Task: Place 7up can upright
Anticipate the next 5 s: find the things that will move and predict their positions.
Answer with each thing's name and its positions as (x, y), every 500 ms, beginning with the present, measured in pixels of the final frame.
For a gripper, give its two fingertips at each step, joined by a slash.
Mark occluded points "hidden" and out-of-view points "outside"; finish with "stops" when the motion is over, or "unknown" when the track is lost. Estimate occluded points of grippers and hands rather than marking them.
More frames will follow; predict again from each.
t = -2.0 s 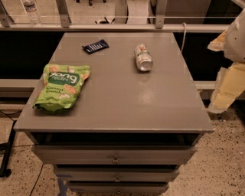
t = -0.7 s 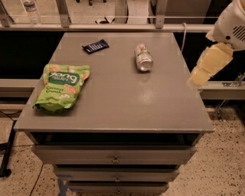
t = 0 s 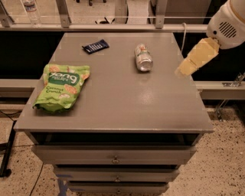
robot gripper: (178, 74)/(209, 34) (173, 69)/(206, 35) (158, 53)/(199, 37) (142, 42)/(188, 32) (128, 38)/(176, 33) (120, 45)/(167, 38) (116, 53)/(161, 44) (117, 58)/(159, 50) (121, 60)/(158, 54) (132, 63)/(153, 57) (133, 63)/(152, 57)

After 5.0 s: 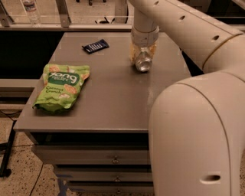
silver 7up can: (143, 58) (145, 52) (140, 44) (136, 38) (133, 38) (130, 36) (128, 37) (126, 42) (125, 42) (126, 41) (126, 39)
robot gripper: (133, 63)/(152, 57) (135, 57)/(155, 52) (132, 48)/(146, 42) (128, 42)/(136, 35) (126, 42)/(133, 34) (123, 42)/(130, 34) (122, 43)/(128, 34) (122, 48)/(126, 38) (122, 49)/(126, 38) (123, 48)/(126, 37) (124, 47)/(126, 36)

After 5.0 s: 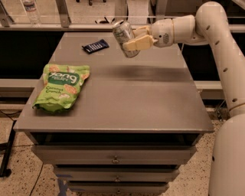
silver 7up can: (126, 39) (127, 37) (127, 38) (129, 39) (133, 39) (139, 40) (142, 42) (145, 45) (147, 47) (148, 49) (149, 52)
robot gripper: (124, 47)/(126, 36) (125, 46)/(128, 34) (125, 47)/(128, 35) (127, 48)/(130, 36) (132, 49)/(135, 36) (137, 51)/(140, 37) (140, 53)/(144, 39) (143, 55)/(147, 41) (145, 57)/(149, 43) (146, 59)/(149, 46) (146, 61)/(150, 48)

